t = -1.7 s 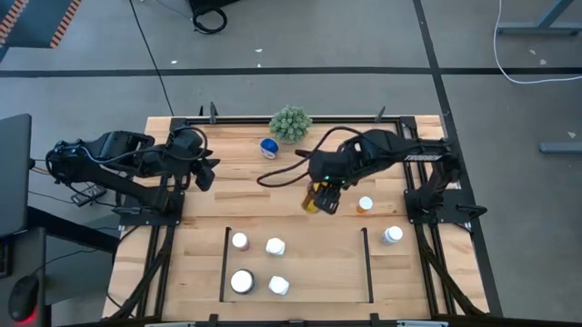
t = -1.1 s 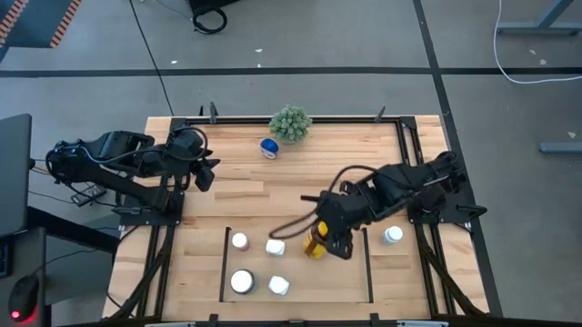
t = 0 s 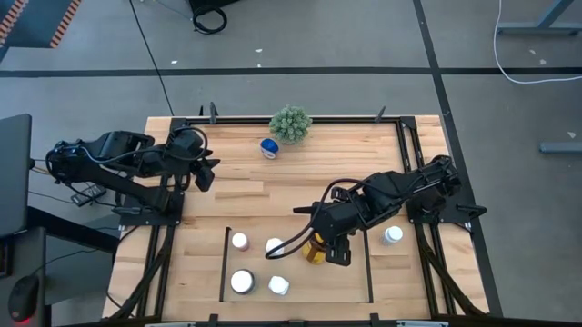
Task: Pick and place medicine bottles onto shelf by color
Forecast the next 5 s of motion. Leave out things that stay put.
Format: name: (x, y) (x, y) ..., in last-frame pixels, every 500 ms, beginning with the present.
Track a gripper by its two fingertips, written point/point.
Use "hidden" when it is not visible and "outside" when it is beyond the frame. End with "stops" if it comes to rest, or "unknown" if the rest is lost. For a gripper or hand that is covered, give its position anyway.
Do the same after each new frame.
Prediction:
robot's right gripper: (324, 243)/(326, 226) (323, 245)/(325, 226) (320, 251)/(323, 231) (318, 246)/(322, 226) (337, 246)/(339, 227) (345, 245)/(345, 237) (333, 246)/(333, 239) (341, 247)/(340, 241) (335, 218)/(338, 213) (335, 180)/(339, 176) (353, 198)/(357, 195)

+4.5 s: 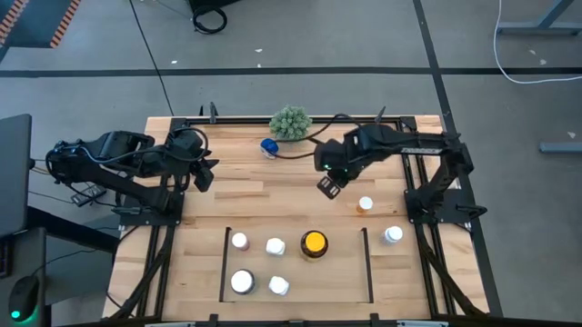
robot's right gripper: (335, 180)/(339, 176) (353, 198)/(357, 195) (359, 204)/(370, 197) (359, 206)/(371, 199) (359, 207)/(372, 200) (360, 208)/(373, 200) (359, 207)/(371, 200) (360, 207)/(370, 201) (361, 210)/(371, 204) (359, 201)/(370, 194) (353, 210)/(364, 203)

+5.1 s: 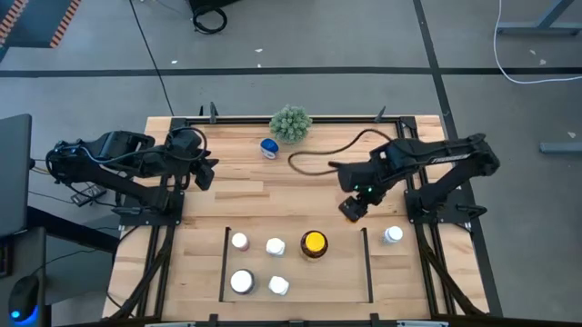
small orange bottle with white cap: (356, 213) (343, 237) hidden hidden hidden hidden hidden hidden hidden hidden (350, 247)
robot's right gripper: (352, 215)/(361, 206) (345, 242)/(350, 228) (346, 253)/(354, 239) (345, 255)/(352, 240) (346, 255)/(349, 239) (346, 253)/(348, 236) (351, 255)/(353, 239) (350, 257)/(354, 237) (345, 259)/(352, 237) (350, 266)/(361, 246) (347, 258)/(367, 249)

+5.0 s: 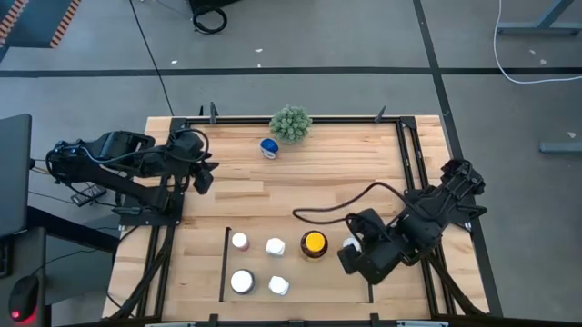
robot's right gripper: (347, 258)/(367, 249) (336, 232)/(351, 221) (364, 200)/(377, 189) (387, 223)/(400, 210) (392, 241)/(403, 226) (390, 237)/(401, 222) (388, 240)/(400, 226) (390, 239)/(400, 228) (394, 239)/(402, 230) (398, 236)/(408, 228) (392, 242)/(400, 231)

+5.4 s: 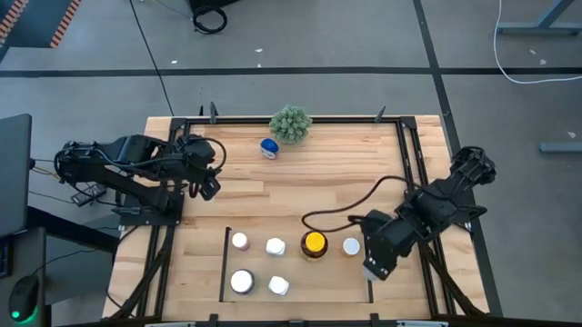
white bottle with round cap: (374, 269) (362, 290) (351, 281) (350, 281) (348, 281) stops
robot's right gripper: (379, 268)/(388, 256) (368, 291)/(376, 277) (357, 282)/(363, 267) (356, 282)/(361, 267) (355, 282)/(360, 267) (346, 288)/(350, 273) (353, 281)/(356, 265) (352, 283)/(356, 266) (357, 288)/(360, 269) (368, 282)/(368, 279) (361, 278)/(361, 278)

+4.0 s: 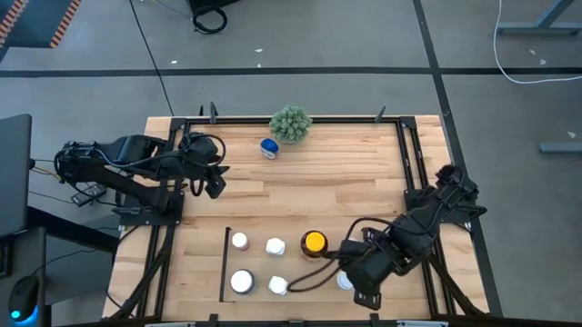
white bottle with round cap: (345, 281) (344, 281) (344, 281) (341, 282) (331, 282) (321, 282) stops
robot's right gripper: (357, 288)/(360, 269) (368, 282)/(368, 279) (361, 278)/(361, 278) (354, 280)/(354, 280) (346, 283)/(346, 283) (334, 282)/(334, 282) (334, 289)/(334, 289) (332, 279)/(332, 279) (332, 281)/(332, 281) (329, 274)/(329, 273) (293, 200)/(293, 199)

